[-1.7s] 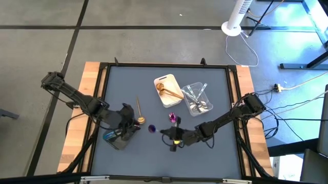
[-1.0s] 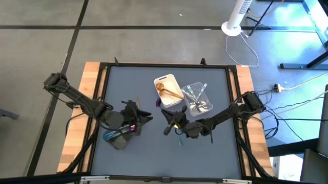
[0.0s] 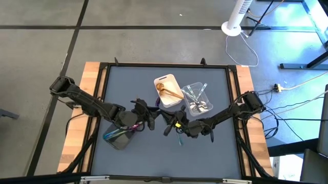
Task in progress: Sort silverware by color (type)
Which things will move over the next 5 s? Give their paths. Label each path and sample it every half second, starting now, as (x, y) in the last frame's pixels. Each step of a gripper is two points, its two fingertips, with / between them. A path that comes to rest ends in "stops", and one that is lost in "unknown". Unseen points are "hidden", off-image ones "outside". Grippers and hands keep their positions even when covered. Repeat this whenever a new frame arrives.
iridescent round spoon: (161, 112) (160, 113) (160, 114) (158, 118) (156, 121) (147, 126) (131, 132) (116, 137) (115, 138) (117, 136) (119, 135)
robot's left gripper: (160, 108)/(162, 111) (159, 107)/(162, 110) (160, 108)/(161, 109) (161, 109)/(161, 109) (161, 115)/(162, 115) (146, 130)/(146, 130) (115, 144)/(115, 144) (117, 134)/(117, 134) (118, 134)/(118, 134) (121, 131)/(121, 131) (121, 129)/(123, 130)
robot's right gripper: (161, 110)/(161, 110) (160, 112)/(160, 112) (160, 113)/(160, 113) (159, 114)/(160, 113) (158, 117)/(160, 113) (159, 133)/(160, 129) (159, 136)/(160, 131) stops

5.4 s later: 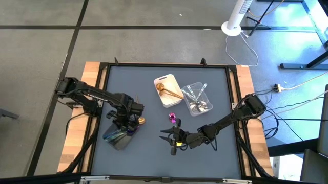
robot's left gripper: (120, 130)/(123, 131) (118, 133)/(121, 135) (117, 132)/(120, 134) (129, 123)/(131, 125) (139, 122)/(141, 124) (147, 117)/(149, 119) stops
robot's right gripper: (160, 136)/(161, 131) (160, 136)/(161, 131) (165, 133)/(166, 129) (173, 129)/(174, 125) (178, 126)/(180, 122) (177, 125)/(180, 122) (175, 128)/(177, 124) (174, 128)/(176, 125) stops

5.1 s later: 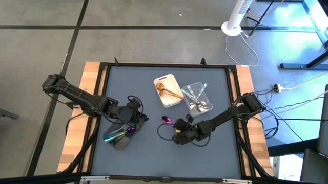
iridescent oval spoon: (175, 127) (167, 126) (160, 122) (158, 118) (158, 118) (158, 115) (158, 114) (158, 115) (154, 121) (151, 128) (138, 131)
robot's left gripper: (147, 117)/(149, 119) (147, 117)/(149, 119) (147, 117)/(149, 119) (147, 113)/(149, 114) (154, 115)/(156, 117) (154, 110)/(157, 111) (156, 107)/(159, 108) (157, 107)/(157, 108) (157, 108)/(158, 108) (155, 115)/(155, 116) (133, 132)/(134, 132)
robot's right gripper: (174, 126)/(174, 126) (166, 125)/(166, 125) (159, 120)/(159, 120) (156, 118)/(156, 118) (157, 116)/(157, 116) (157, 114)/(157, 114) (157, 114)/(157, 114) (157, 114)/(157, 114) (157, 115)/(158, 113) (154, 127)/(155, 124) (155, 136)/(156, 132)

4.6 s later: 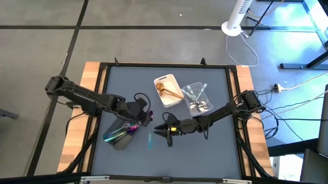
iridescent oval spoon: (150, 129) (135, 132) (120, 135) (122, 136) (123, 136) stops
robot's left gripper: (153, 119)/(153, 119) (127, 132)/(128, 132) (123, 127)/(124, 127) (124, 127)/(125, 128) (123, 126)/(126, 128) (122, 126)/(126, 129) (121, 129)/(124, 132) (132, 118)/(135, 118) (151, 105)/(154, 104) (150, 106)/(153, 105) (142, 110)/(146, 110)
robot's right gripper: (154, 131)/(155, 127) (156, 136)/(156, 132) (156, 136)/(156, 132) (156, 136)/(156, 132) (156, 136)/(156, 132) (156, 137)/(156, 134) (161, 144)/(160, 141) (173, 134)/(173, 131) (174, 132)/(174, 128) stops

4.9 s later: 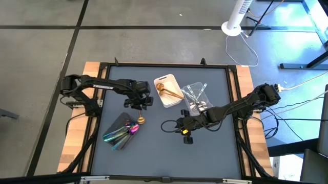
gold spoon: (140, 111) (140, 111) (140, 111) (140, 111) (140, 111) (139, 111) (140, 109) (143, 106) (146, 102) (150, 96) (163, 84)
robot's left gripper: (142, 110)/(146, 110) (136, 111)/(140, 111) (136, 111)/(140, 112) (137, 113)/(141, 114) (137, 113)/(140, 114) (139, 113)/(139, 113) (140, 112)/(141, 112) (143, 108)/(144, 108) (147, 104)/(148, 104) (151, 96)/(152, 96) (165, 86)/(165, 86)
robot's right gripper: (175, 132)/(175, 128) (175, 132)/(175, 128) (175, 132)/(175, 128) (175, 132)/(175, 128) (175, 132)/(175, 128) (175, 132)/(175, 128) (176, 132)/(176, 128) (184, 126)/(184, 122) (202, 117)/(201, 112) (220, 101)/(220, 97) (224, 103)/(223, 99)

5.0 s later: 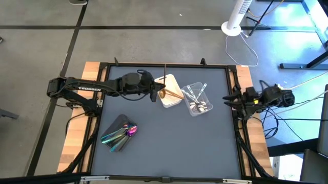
gold spoon: (163, 84) (169, 86) (174, 87) (170, 86) stops
robot's left gripper: (165, 86)/(165, 86) (168, 86)/(168, 86) (176, 86)/(176, 87) (175, 84)/(175, 84) (172, 86)/(172, 86) (168, 87)/(168, 87) (169, 84)/(170, 87) (172, 81)/(173, 85) (168, 80)/(168, 80) (146, 77)/(146, 77) (127, 84)/(127, 84)
robot's right gripper: (224, 103)/(223, 99) (217, 109)/(216, 105) (211, 110)/(210, 105) (208, 105)/(208, 101) (205, 105)/(205, 101) stops

